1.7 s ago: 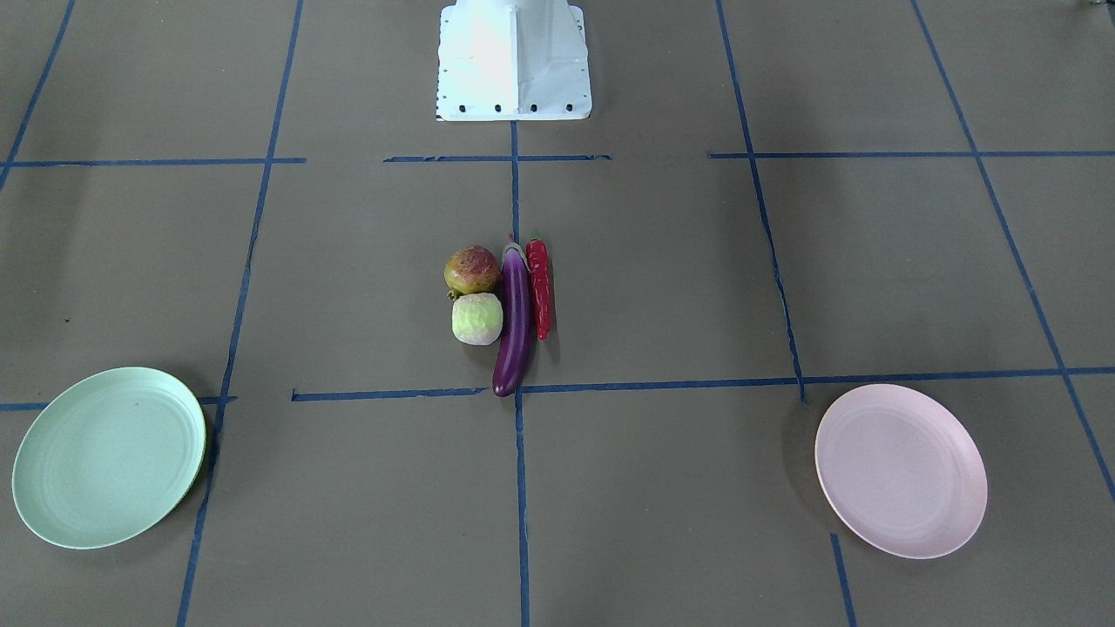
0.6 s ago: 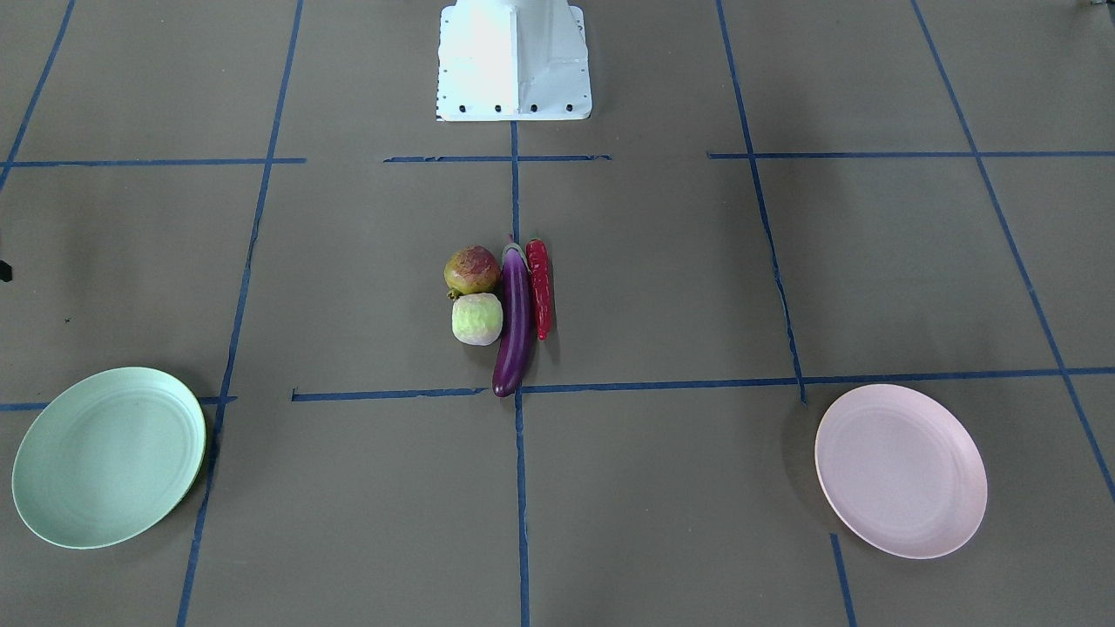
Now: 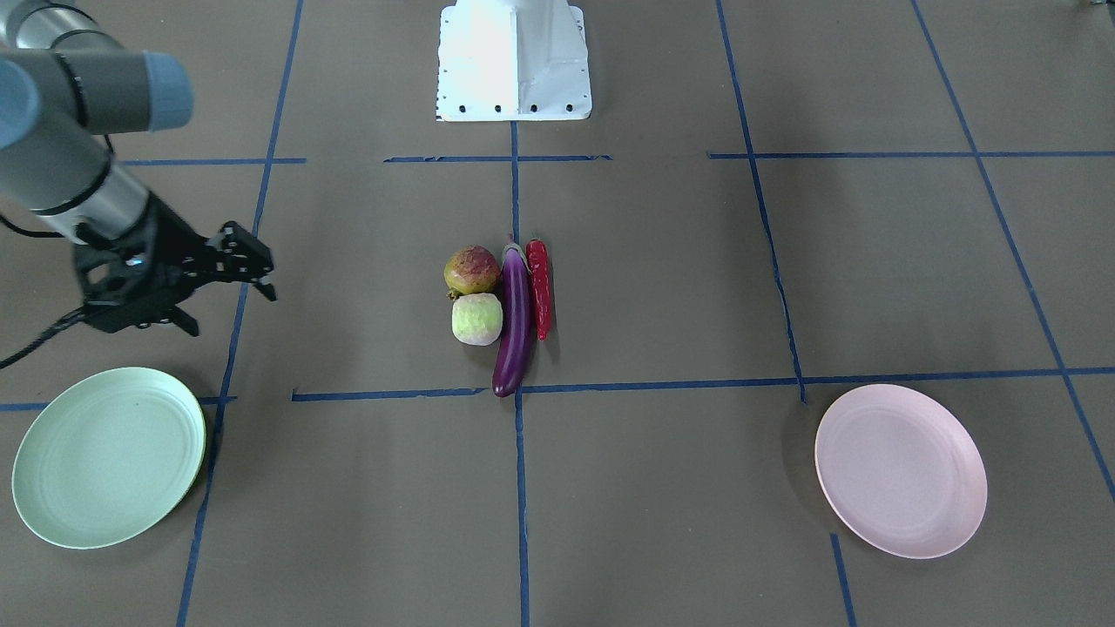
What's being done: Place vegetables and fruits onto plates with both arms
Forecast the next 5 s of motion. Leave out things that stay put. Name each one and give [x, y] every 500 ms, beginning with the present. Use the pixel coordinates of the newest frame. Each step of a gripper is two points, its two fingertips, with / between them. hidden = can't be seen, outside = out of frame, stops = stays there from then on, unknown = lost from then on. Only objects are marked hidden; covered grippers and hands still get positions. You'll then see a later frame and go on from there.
pale green round fruit: [477, 319] [477, 319] [477, 319] [474, 322] [450, 333] [276, 392] [166, 423] [132, 420] [99, 417] [78, 415] [78, 415]
robot's right gripper: [274, 298]/[203, 330] [463, 322]/[392, 341] [518, 320]/[454, 336] [503, 317]/[445, 331] [487, 330]/[439, 340] [359, 387]/[303, 403] [120, 408]/[58, 435] [83, 397]/[7, 430] [120, 390]/[38, 423] [362, 324]/[291, 342] [493, 276]/[430, 277]

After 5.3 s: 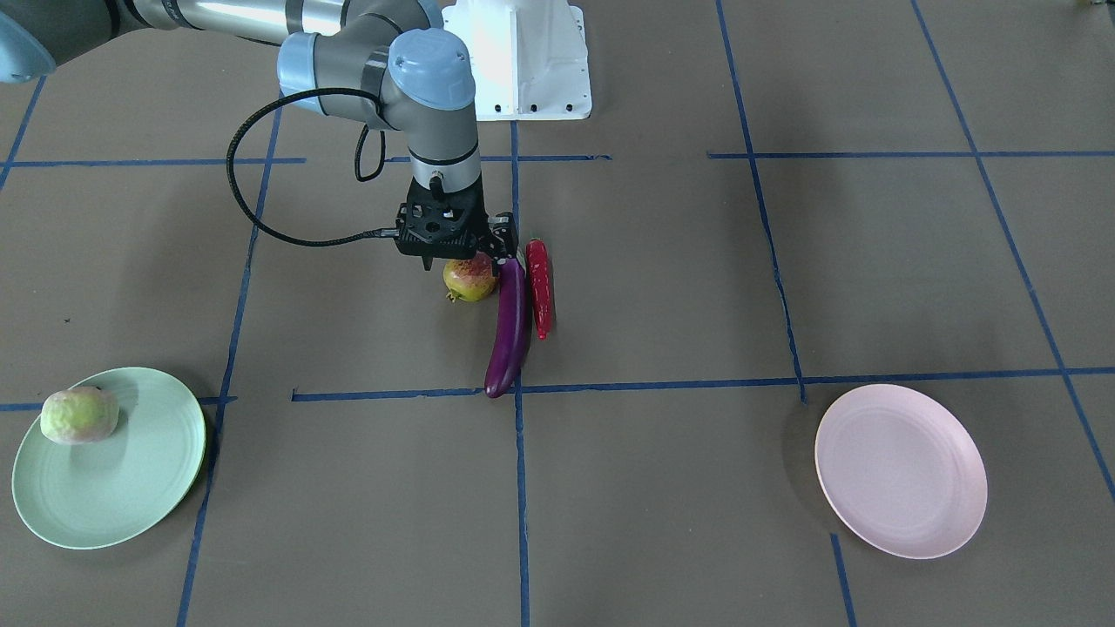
red-yellow pomegranate: [472, 273] [472, 273] [472, 274] [472, 275] [430, 301] [366, 341] [265, 383] [208, 394] [151, 405] [155, 413] [162, 421]
robot's left gripper: outside/[1108, 169] outside/[1108, 169] outside/[1107, 169] outside/[1107, 169] outside/[1107, 169] outside/[1107, 169] outside/[1107, 168] outside/[1107, 168] outside/[1106, 169] outside/[1107, 174] outside/[1110, 206]
robot's right gripper: [494, 274]/[432, 269] [500, 264]/[440, 258] [507, 267]/[448, 260] [506, 273]/[447, 266] [498, 275]/[448, 270] [452, 311]/[397, 310] [277, 376]/[211, 387] [177, 410]/[110, 430] [156, 417]/[76, 443] [26, 418]/outside outside

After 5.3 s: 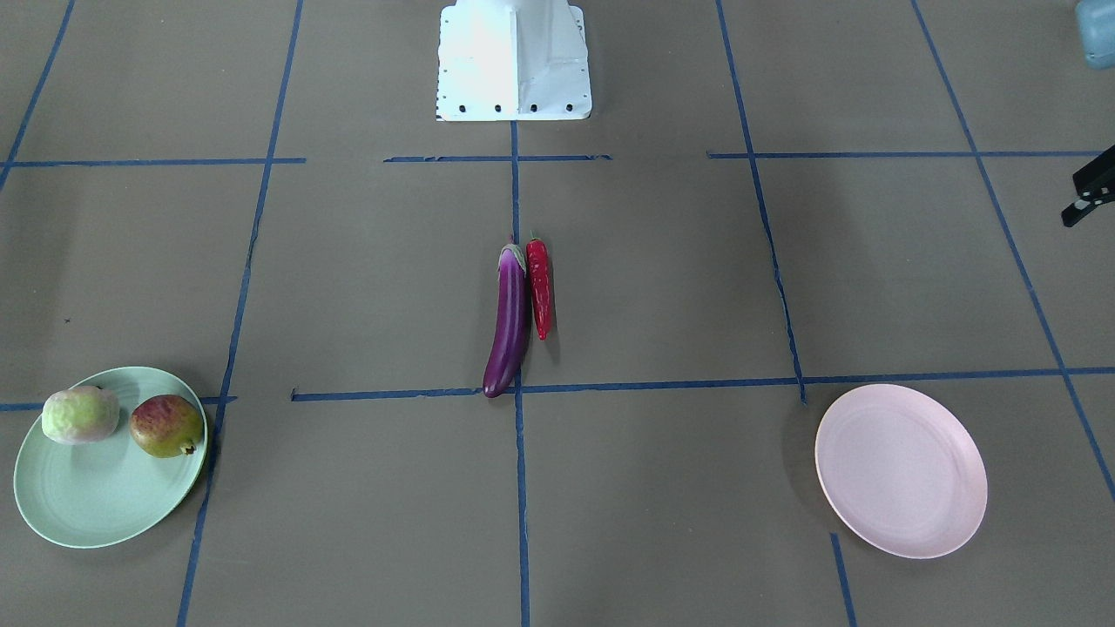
purple eggplant: [510, 319] [510, 319] [510, 319] [510, 319] [510, 319] [509, 323] [628, 375] [742, 426] [791, 443] [840, 459] [889, 475]
robot's left gripper: outside/[1048, 224] [866, 257]/[805, 237] [654, 239]/[593, 236] [546, 256]/[486, 261] [526, 273]/[473, 280] [512, 283]/[491, 286] [548, 305]/[532, 307] [750, 368]/[733, 370] [857, 411]/[843, 412] [892, 410]/[836, 415] [802, 364]/[739, 374]

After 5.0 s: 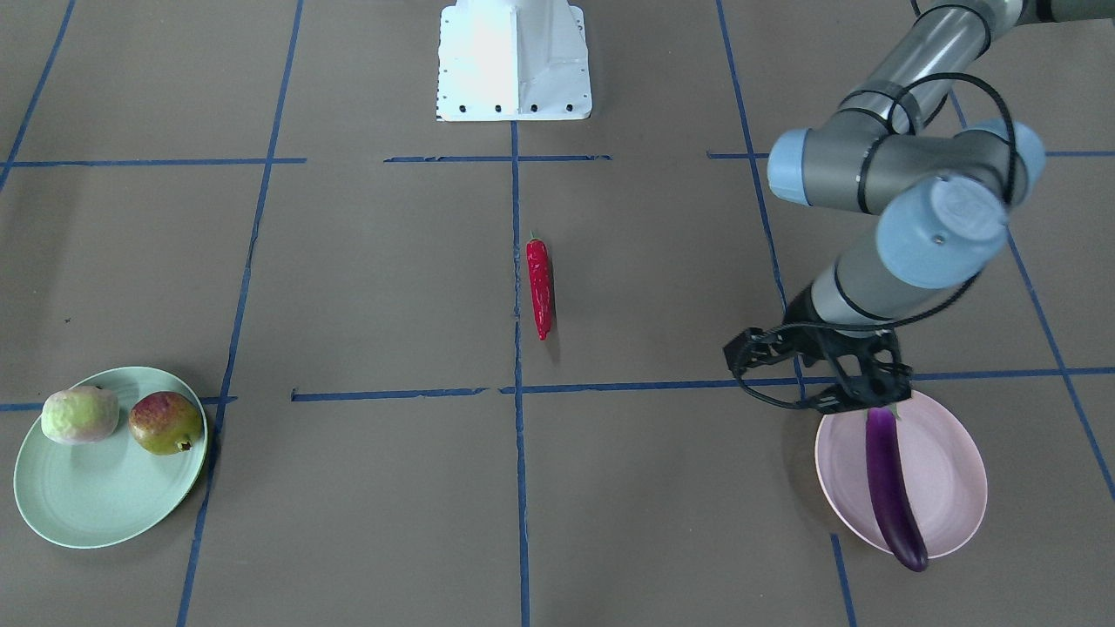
red chili pepper: [540, 287] [540, 287] [540, 287] [540, 287] [540, 287] [552, 299] [648, 348] [773, 407] [866, 454] [849, 457] [847, 458]
robot's left gripper: [804, 365]/[741, 375] [622, 300]/[563, 309] [571, 262]/[514, 268] [553, 258]/[519, 262] [550, 256]/[518, 260] [547, 261]/[529, 263] [673, 326]/[653, 330] [856, 395]/[835, 398] [891, 402]/[848, 408] [973, 387]/[904, 384] outside/[1063, 315]

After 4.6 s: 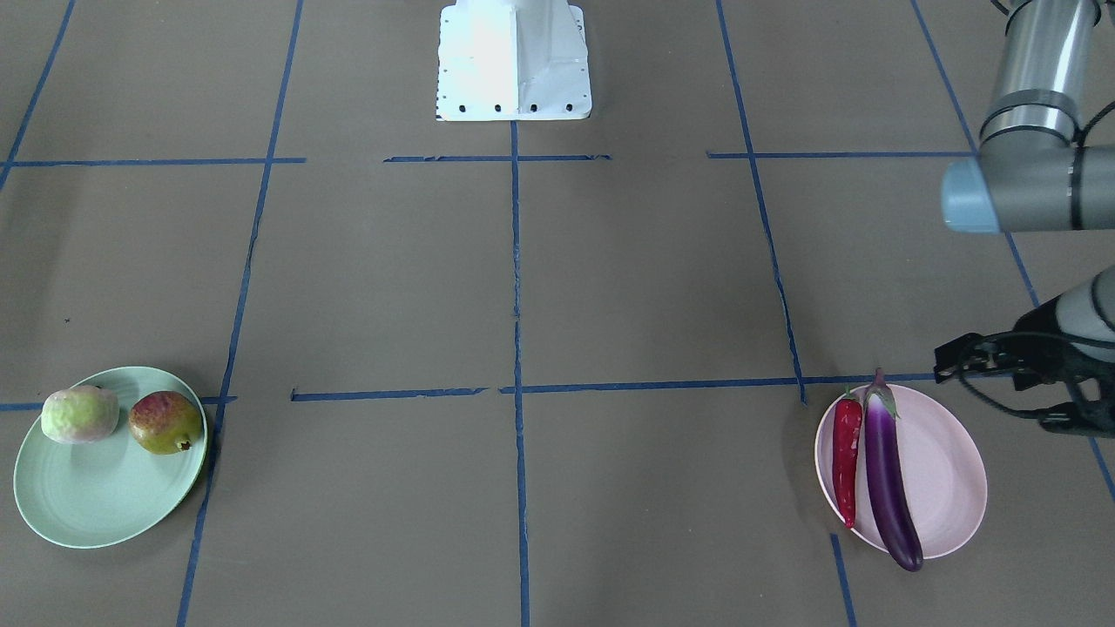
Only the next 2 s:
robot's left gripper: [998, 381]/[929, 375] outside/[1081, 303] outside outside outside

